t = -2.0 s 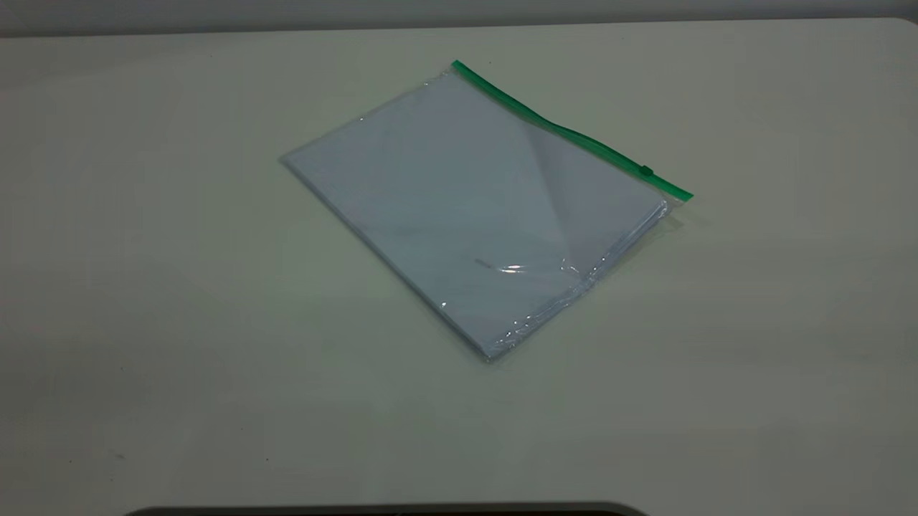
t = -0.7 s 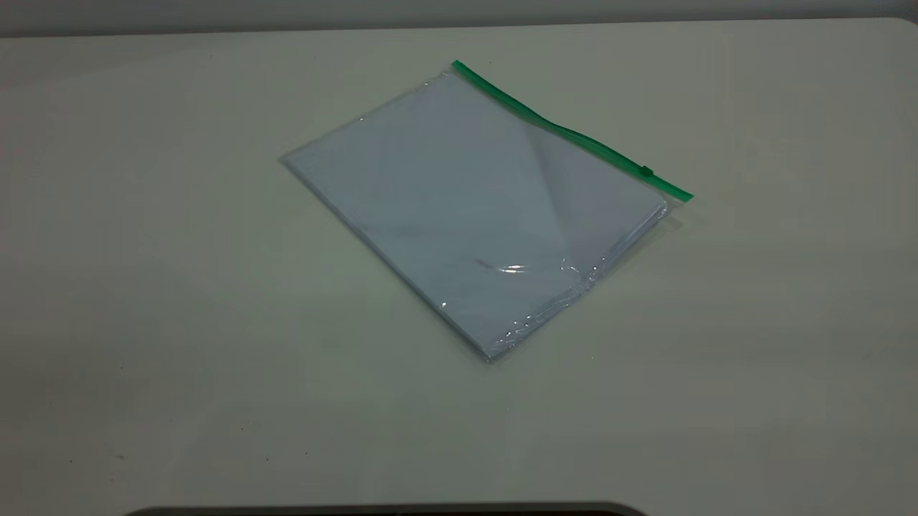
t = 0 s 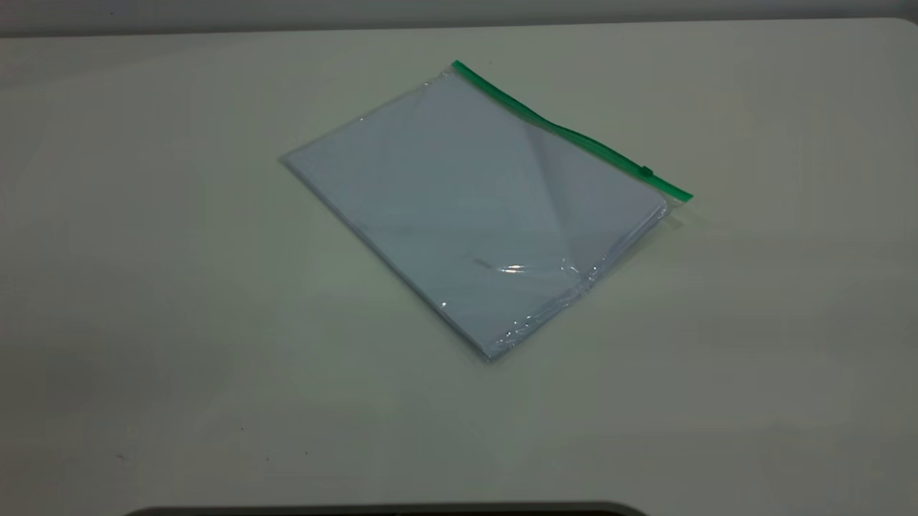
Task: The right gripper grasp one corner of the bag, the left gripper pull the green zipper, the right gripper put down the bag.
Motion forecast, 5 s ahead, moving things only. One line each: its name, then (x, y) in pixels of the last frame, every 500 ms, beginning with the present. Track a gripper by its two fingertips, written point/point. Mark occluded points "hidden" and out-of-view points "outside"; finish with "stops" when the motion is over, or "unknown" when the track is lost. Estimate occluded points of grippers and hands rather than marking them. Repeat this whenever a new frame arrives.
clear bag with green zipper: (480, 202) (480, 202) (480, 202) (480, 202) (478, 201) (470, 198) (470, 198) (470, 198) (470, 198) (467, 195) (452, 200)
robot's right gripper: outside outside (814, 152)/(877, 167) (666, 180)/(710, 196) (616, 221)/(652, 237) (596, 208)/(624, 221) (639, 193)/(666, 207) (635, 185)/(663, 199) (616, 184)/(640, 199) (606, 192)/(612, 196) (582, 183)/(584, 185)

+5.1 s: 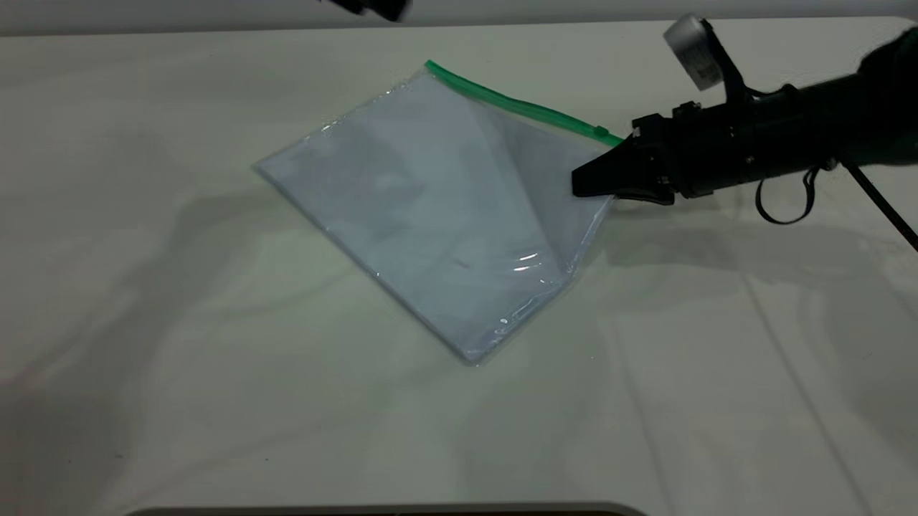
clear bag with green zipper: (449, 201) (433, 205) (431, 209) stops
robot's left gripper: outside/(401, 5) (505, 44)/(534, 63) (545, 79)/(567, 101) (565, 108)/(583, 128) (566, 120)/(582, 136) (572, 128)/(575, 131) (563, 120)/(566, 123) (543, 111)/(545, 114) (512, 101)/(514, 104) (465, 88)/(468, 92) (404, 73)/(408, 77)
robot's right gripper: (578, 185)/(579, 186) (557, 182)/(559, 182) (554, 182)/(556, 182) (554, 183)/(556, 183) (555, 184)/(557, 184) (557, 185)/(559, 185) (556, 181)/(558, 181) (554, 174)/(556, 174) (551, 167)/(553, 167) (564, 159)/(566, 159) (566, 157)/(568, 157)

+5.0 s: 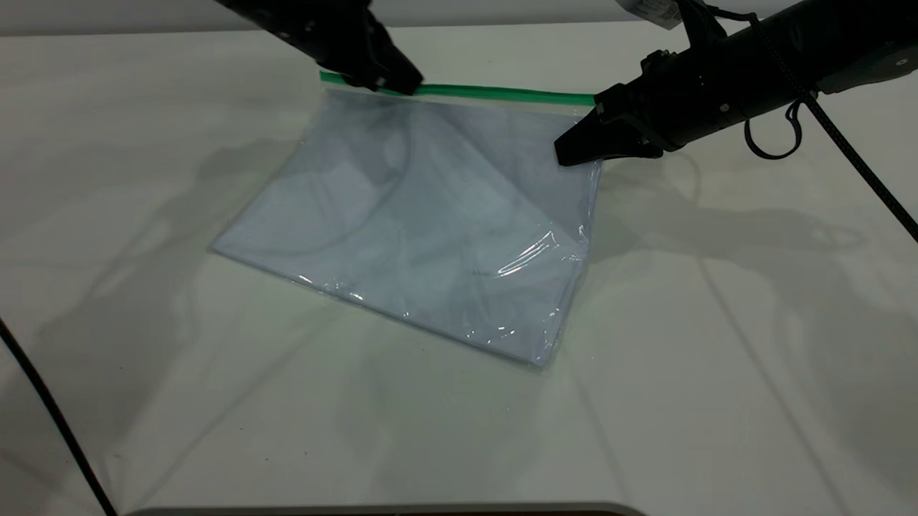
clear bag with green zipper: (426, 212) (428, 212) (440, 221) (445, 224) stops
robot's left gripper: (411, 75)/(414, 79) (348, 57)/(351, 62) (315, 46)/(319, 51) outside outside outside outside outside outside outside outside
robot's right gripper: (566, 157)/(568, 157) (567, 157)/(569, 157) (573, 164)/(575, 164) (580, 169)/(592, 168) (662, 16)/outside outside outside outside outside outside outside

